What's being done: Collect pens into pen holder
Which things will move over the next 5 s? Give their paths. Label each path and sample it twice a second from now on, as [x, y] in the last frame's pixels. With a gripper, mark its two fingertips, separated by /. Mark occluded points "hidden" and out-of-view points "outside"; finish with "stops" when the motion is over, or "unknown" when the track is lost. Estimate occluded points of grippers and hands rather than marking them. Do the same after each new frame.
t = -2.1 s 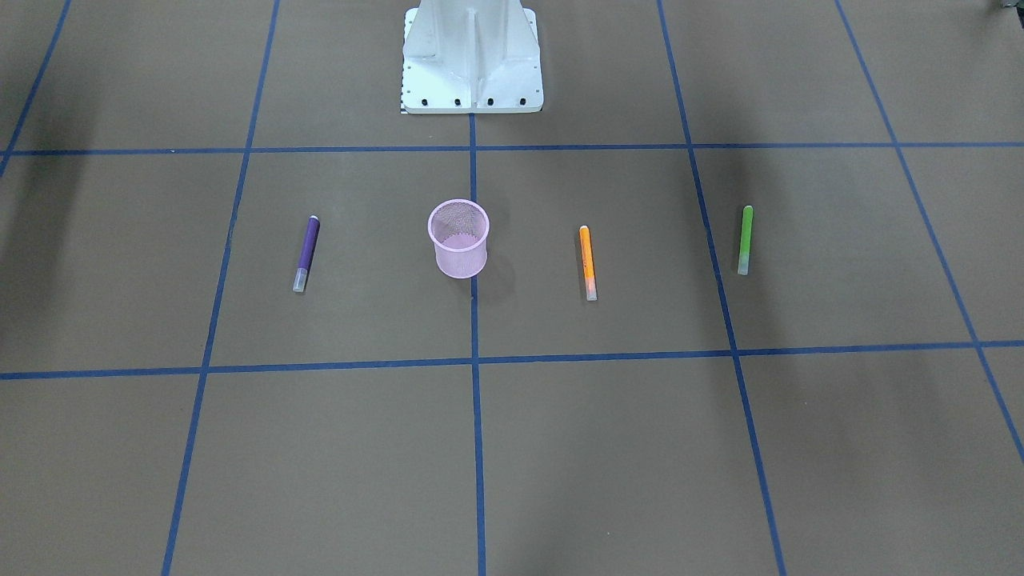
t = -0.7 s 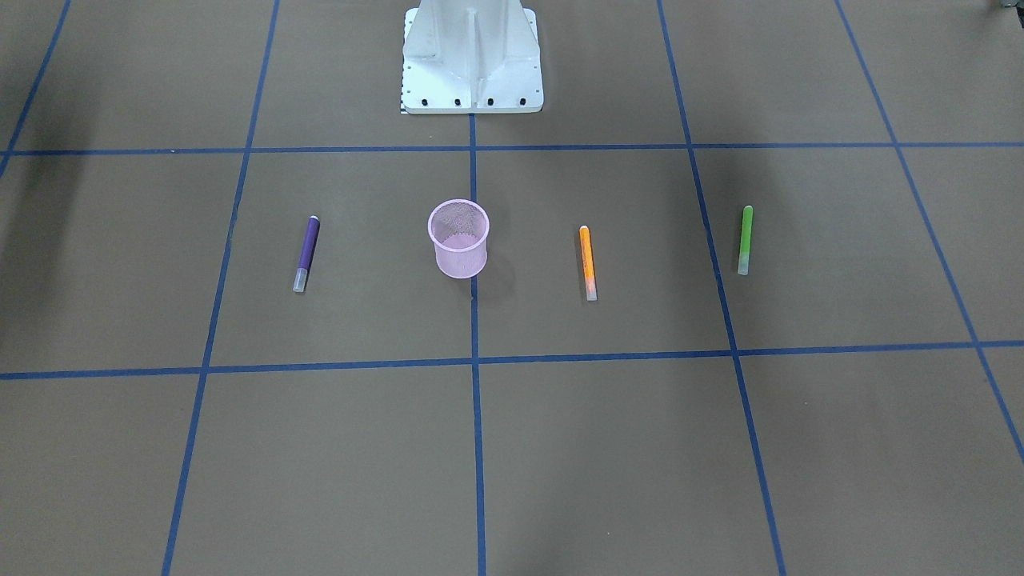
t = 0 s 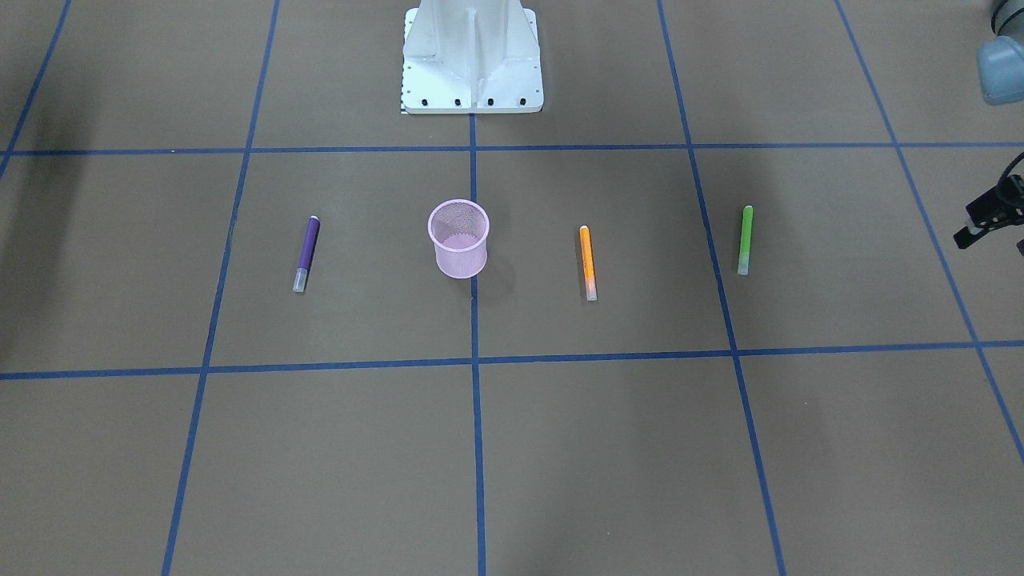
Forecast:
robot's left gripper: [970, 261]/[911, 249] [870, 256]/[810, 240] [801, 256]/[746, 241] [787, 270]/[735, 254] [778, 271]/[728, 254] [775, 270]/[726, 253] [777, 268]/[729, 252] [769, 267]/[735, 256] [766, 267]/[735, 257] stops

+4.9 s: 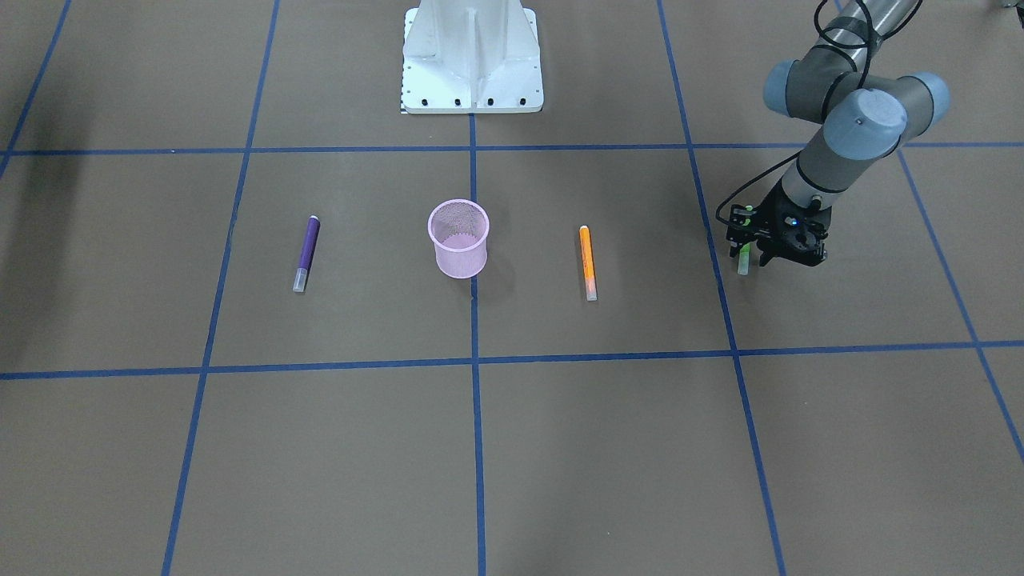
green pen: [746, 240] [746, 240] [746, 239] [746, 239] [744, 233] [743, 232] [742, 231] [741, 237] [731, 245] [720, 248] [711, 247]
robot's left gripper: [760, 264]/[732, 255] [757, 263]/[733, 255] [756, 262]/[735, 255] [748, 260]/[738, 256] [742, 243]/[733, 240] [747, 238]/[737, 234] [748, 249]/[737, 245] [747, 262]/[735, 258] [737, 267]/[724, 263] [729, 266]/[716, 262] [712, 266]/[700, 261]

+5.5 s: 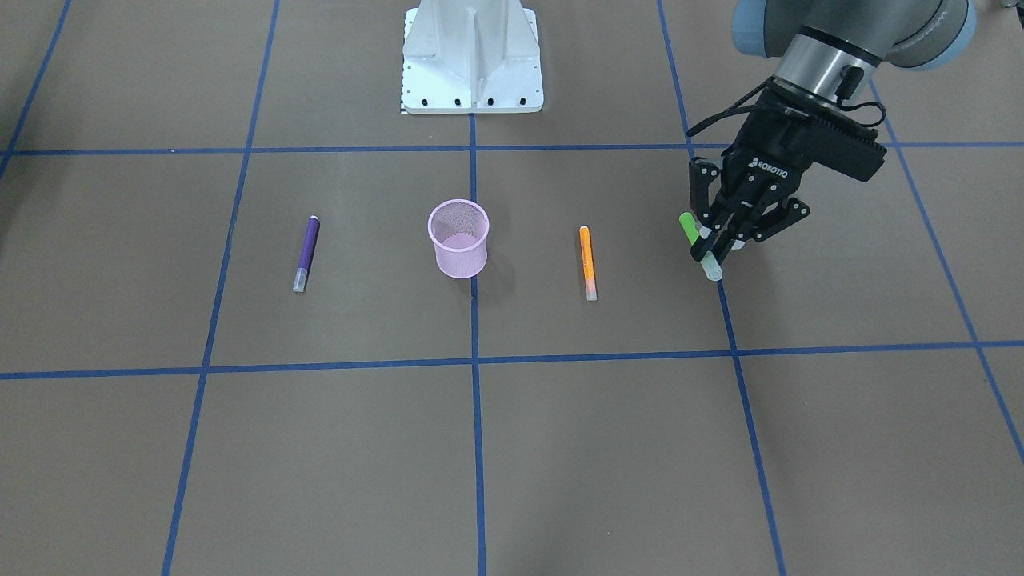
green pen: [701, 246] [701, 246] [691, 248] [681, 249] [670, 251] [585, 233] [536, 231] [504, 237] [473, 243] [467, 245] [463, 246]
robot's left gripper: [708, 265]/[695, 260] [708, 265]/[696, 260] [708, 265]/[696, 261] [707, 266]/[695, 261] [691, 268]/[678, 263] [593, 251]/[581, 247] [508, 233]/[497, 228] [477, 245]/[465, 241] [476, 254]/[465, 250] [466, 241]/[455, 237] [469, 242]/[449, 234]

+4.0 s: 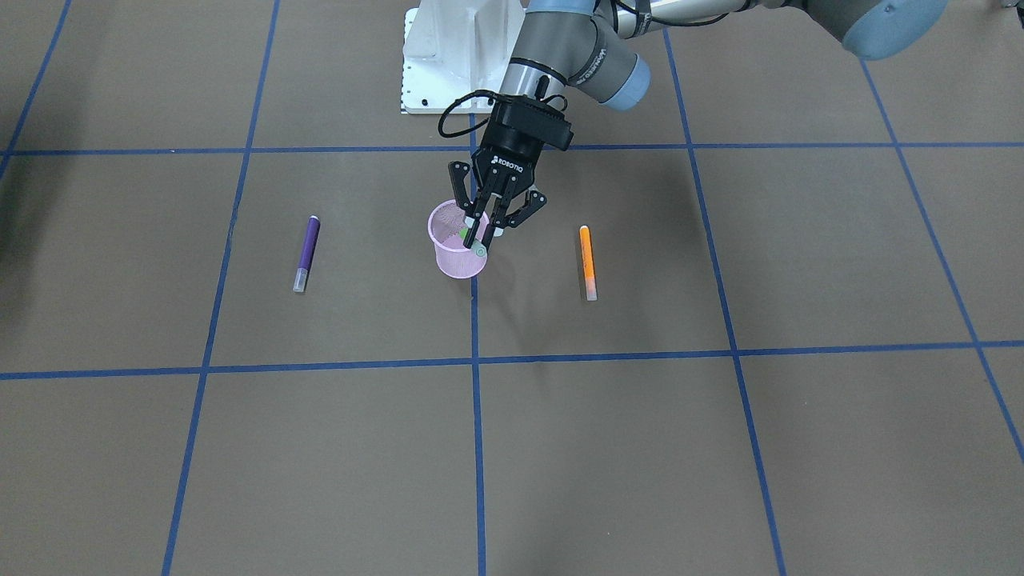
yellow pen: hidden hidden hidden hidden hidden hidden hidden [83, 302] [102, 304] [139, 300] [178, 296]
robot's left gripper: [476, 254]/[465, 250] [465, 241]/[455, 237] [470, 241]/[447, 233] [484, 230]/[425, 204] [542, 250]/[483, 233] [580, 252]/[522, 244] [596, 266]/[541, 262] [607, 277]/[553, 272] [607, 279]/[556, 274] stops
robot's right gripper: outside outside outside outside outside outside [12, 301]/outside [84, 308]/[72, 315] [108, 309]/[95, 316] [125, 308]/[112, 315] [177, 302]/[165, 310]

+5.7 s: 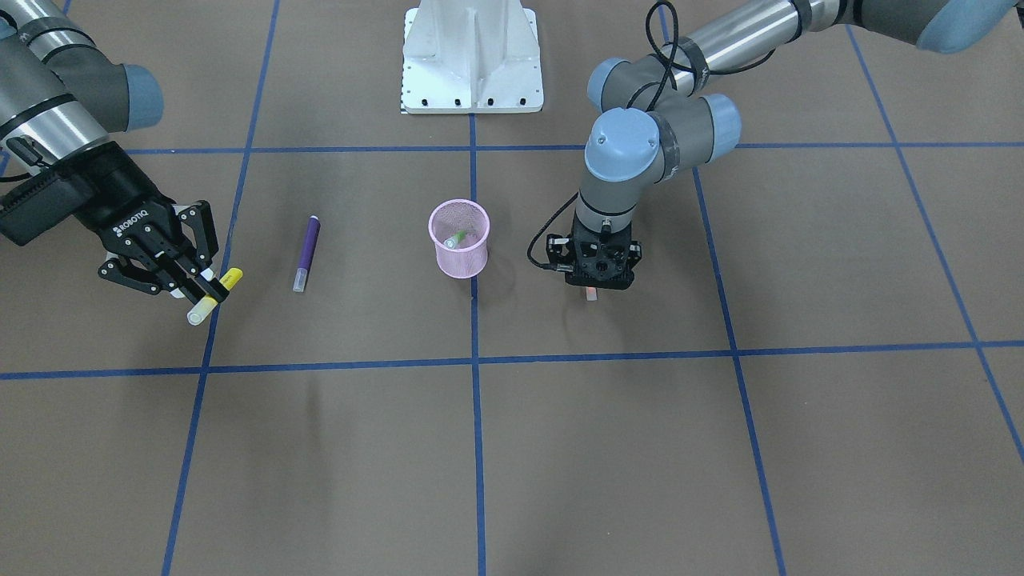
orange pen: [587, 262] [585, 262] [586, 263] [592, 264] [600, 266] [625, 271] [651, 276] [664, 277] [670, 275] [675, 275] [683, 277]
yellow pen: [214, 296] [226, 297] [239, 296] [256, 292] [280, 285] [358, 259] [437, 232] [467, 228] [467, 238] [464, 245] [462, 248]
robot's left gripper: [601, 283]/[567, 279] [598, 284]/[573, 280] [590, 284]/[580, 283] [594, 284]/[584, 283] [604, 284]/[593, 282] [629, 292]/[617, 290] [649, 294]/[637, 292] [670, 297]/[657, 294] [672, 295]/[659, 292] [679, 294]/[666, 292] [696, 300]/[682, 296]
robot's right gripper: [221, 301]/[210, 308] [235, 300]/[224, 308] [242, 302]/[231, 309] [254, 300]/[242, 308] [278, 292]/[267, 300] [377, 256]/[366, 265] [465, 221]/[454, 229] [485, 227]/[474, 234] [480, 236]/[470, 242] [496, 223]/[465, 242] [505, 201]/[450, 236]

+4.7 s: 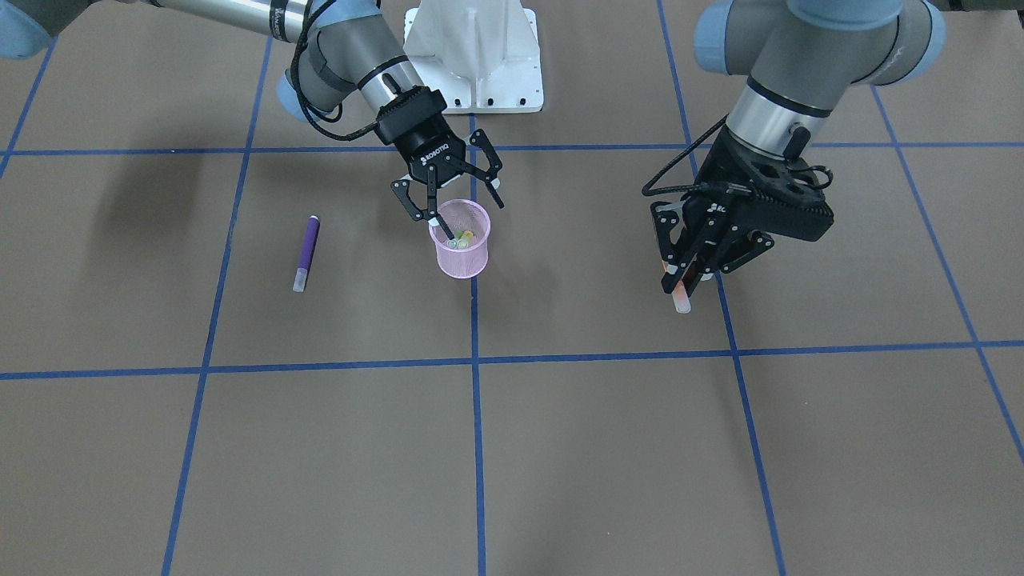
orange pen: [677, 275] [679, 278] [670, 281] [661, 283] [629, 266] [595, 247] [573, 235] [565, 232] [557, 227] [549, 220] [541, 213]
robot's left gripper: [682, 293]/[669, 290] [715, 308]/[700, 304] [730, 313]/[716, 311] [678, 297]/[664, 295] [637, 278]/[624, 275] [597, 254]/[583, 249] [582, 250]/[569, 244] [579, 248]/[566, 243] [565, 240]/[552, 235] [559, 237]/[547, 232] [547, 225]/[535, 220]
robot's right gripper: [504, 208]/[456, 238] [491, 215]/[434, 249] [395, 264]/[331, 281] [321, 275]/[255, 270] [318, 288]/[258, 281] [328, 292]/[270, 287] [330, 279]/[274, 274] [325, 274]/[284, 268] [322, 273]/[292, 269] [310, 271]/[296, 269] [310, 266]/[300, 264]

